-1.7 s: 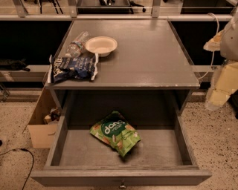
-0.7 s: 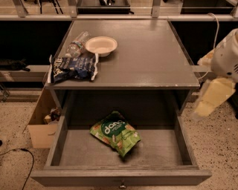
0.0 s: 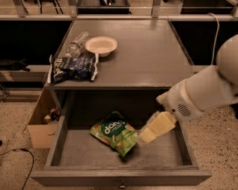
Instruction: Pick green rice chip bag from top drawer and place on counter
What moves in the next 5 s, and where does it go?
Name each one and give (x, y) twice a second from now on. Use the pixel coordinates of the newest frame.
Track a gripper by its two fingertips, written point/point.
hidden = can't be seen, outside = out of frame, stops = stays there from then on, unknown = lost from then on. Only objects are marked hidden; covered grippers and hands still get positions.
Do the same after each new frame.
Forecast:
robot gripper with yellow fingers: (140, 142)/(157, 99) (136, 142)/(155, 99) (118, 136)/(144, 103) (112, 126)/(138, 101) (105, 124)/(132, 105) (98, 127)/(125, 110) (91, 130)/(118, 116) (97, 130)/(124, 116) (101, 132)/(123, 116) (103, 135)/(122, 116) (103, 137)/(123, 118)

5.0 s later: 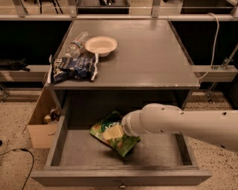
green rice chip bag: (116, 133) (116, 133) (116, 132) (117, 131) (118, 130) (118, 130) (122, 131) (134, 133) (156, 131) (169, 129) (168, 118)
robot gripper with yellow fingers: (103, 137)/(123, 118) (107, 144)/(126, 125) (110, 144)/(125, 130) (112, 142)/(123, 132) (114, 140)/(120, 134) (114, 140)/(120, 134) (119, 141)/(125, 136) (133, 143)/(138, 138) (154, 141)/(159, 136) (166, 140)/(171, 134) (165, 129)/(171, 124)

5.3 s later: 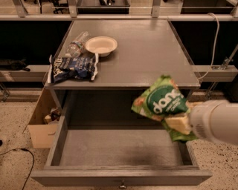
green rice chip bag: (167, 107) (187, 84) (189, 79) (181, 47) (167, 27) (157, 18) (153, 12) (149, 20) (151, 40) (149, 42) (150, 46)
robot gripper with yellow fingers: (165, 119)/(171, 113) (184, 100)/(192, 92) (186, 95)/(194, 88) (177, 68)/(186, 60) (165, 44)/(173, 37) (157, 30)/(164, 24) (153, 26)/(160, 20) (149, 33)/(155, 27) (151, 54)/(157, 48) (149, 55)/(155, 49) (150, 57)/(156, 52)

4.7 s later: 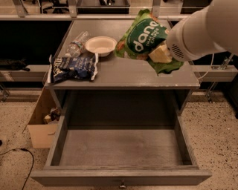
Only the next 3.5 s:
green rice chip bag: (149, 43) (151, 47) (152, 51) (151, 55) (150, 58) (145, 58) (143, 58) (143, 58)
robot gripper with yellow fingers: (149, 55)/(155, 50) (150, 58)/(156, 53) (152, 61)/(157, 56) (151, 65)/(156, 60) (150, 68)/(155, 63) (145, 67)/(150, 62) (144, 67)/(148, 62) (143, 67)/(148, 62)

